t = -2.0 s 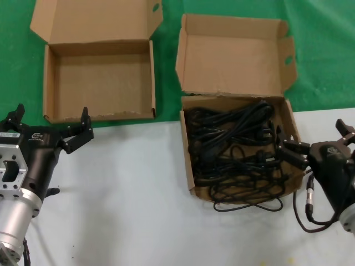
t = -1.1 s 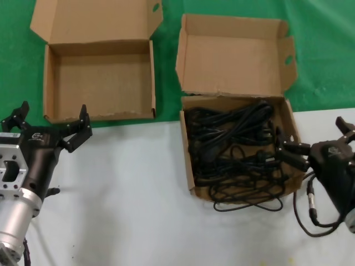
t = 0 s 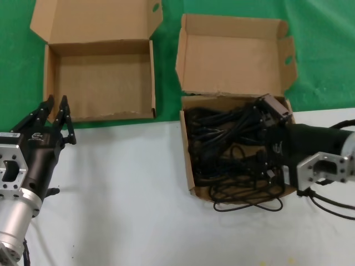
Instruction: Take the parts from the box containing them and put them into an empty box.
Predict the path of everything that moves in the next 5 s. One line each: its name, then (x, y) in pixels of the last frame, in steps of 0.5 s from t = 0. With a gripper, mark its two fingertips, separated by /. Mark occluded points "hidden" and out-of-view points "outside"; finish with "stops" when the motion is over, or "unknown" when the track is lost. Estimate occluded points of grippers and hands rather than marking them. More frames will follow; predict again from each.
bundled black power cord: (233, 132) (233, 132) (233, 131) (203, 108) (174, 84) (144, 61) (122, 65) (104, 69) stops
robot's right gripper: (247, 166)/(239, 111) (241, 159)/(226, 113) (238, 151)/(227, 117) (231, 145)/(227, 131) (220, 111)/(218, 102) (150, 67)/(147, 58) (100, 51)/(97, 40) (120, 43)/(118, 19) (195, 36)/outside (206, 53)/outside (212, 66)/(258, 9)

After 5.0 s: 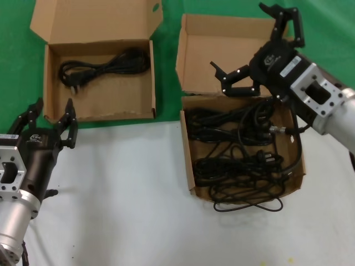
robot's left gripper: (48, 99)/(63, 100) (33, 103)/(72, 104) (21, 108)/(78, 110) (17, 111)/(79, 112) stops
robot's right gripper: (212, 66)/(258, 9) (225, 77)/(278, 33) (243, 92)/(299, 62) (263, 113)/(321, 96) (275, 125)/(332, 116) stops

